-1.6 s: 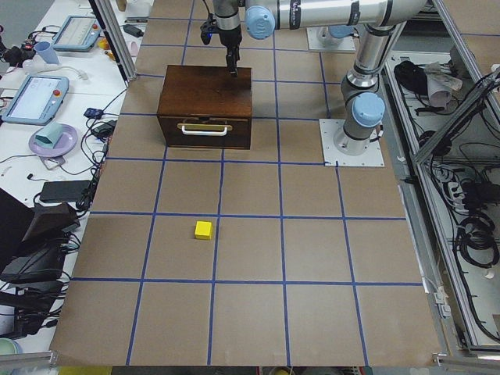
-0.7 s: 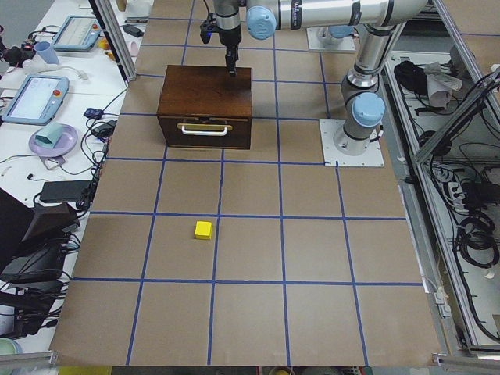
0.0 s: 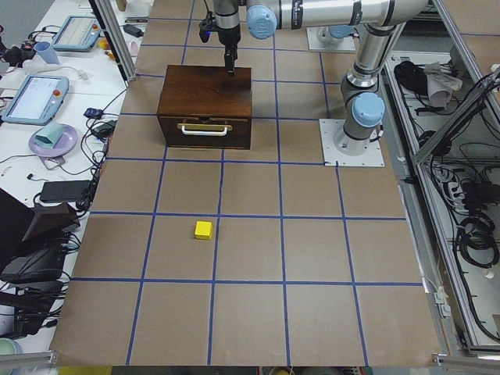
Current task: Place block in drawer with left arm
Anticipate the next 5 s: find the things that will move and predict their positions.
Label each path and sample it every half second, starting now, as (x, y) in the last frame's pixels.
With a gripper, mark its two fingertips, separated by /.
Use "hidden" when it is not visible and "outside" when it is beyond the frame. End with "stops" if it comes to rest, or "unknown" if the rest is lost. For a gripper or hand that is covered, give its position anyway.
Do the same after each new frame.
robot's left gripper: (232, 77)/(235, 61) (232, 77)/(234, 61) (230, 79)/(232, 63) (224, 88)/(225, 70) (214, 104)/(215, 85) (207, 133)/(209, 112) (199, 146)/(202, 123) (200, 149)/(203, 126) (202, 151)/(205, 129) stops

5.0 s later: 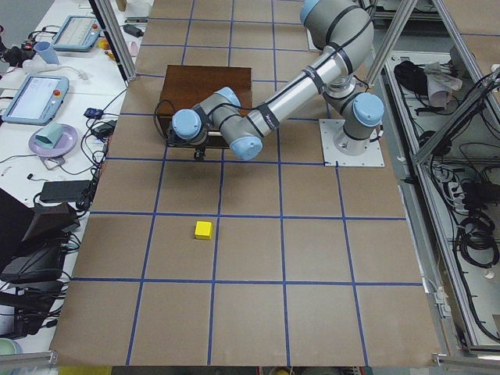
wooden drawer with white handle: (205, 127) (205, 128) (205, 129) (204, 131) (204, 132) (204, 134) (204, 135) (203, 137) (203, 138) stops
robot's left gripper: (203, 154)/(205, 132) (200, 156)/(203, 135) (198, 157)/(201, 135) (196, 161)/(201, 139) (192, 164)/(198, 143) (190, 167)/(198, 146) (188, 170)/(197, 149) (186, 171)/(195, 151) (184, 174)/(194, 154) (184, 178)/(194, 158) (183, 180)/(193, 159)

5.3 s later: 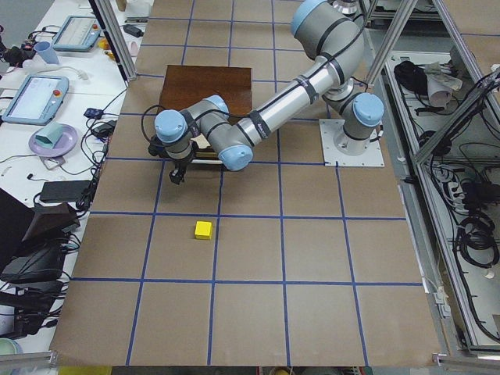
robot's left gripper: (183, 180)/(193, 160) (182, 181)/(193, 161) (180, 182)/(192, 162) (179, 183)/(191, 163) (184, 185)/(195, 164) (185, 196)/(195, 173) (187, 217)/(192, 194) (191, 232)/(194, 210) (194, 239)/(197, 217) (196, 241)/(201, 219) (202, 243)/(206, 225)

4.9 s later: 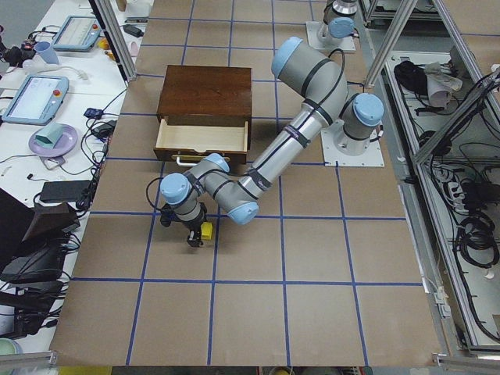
yellow block: (204, 230) (197, 206) (191, 181) (186, 159) (189, 148) (193, 138) (196, 136) stops
robot's left gripper: (201, 243)/(205, 224) (201, 239)/(203, 226) (193, 217)/(196, 204) (185, 162)/(186, 149) (187, 132)/(187, 120) (195, 137)/(195, 125) (198, 143)/(199, 132) (195, 139)/(197, 119) (191, 116)/(194, 97) (203, 83)/(204, 66) (220, 73)/(222, 59)

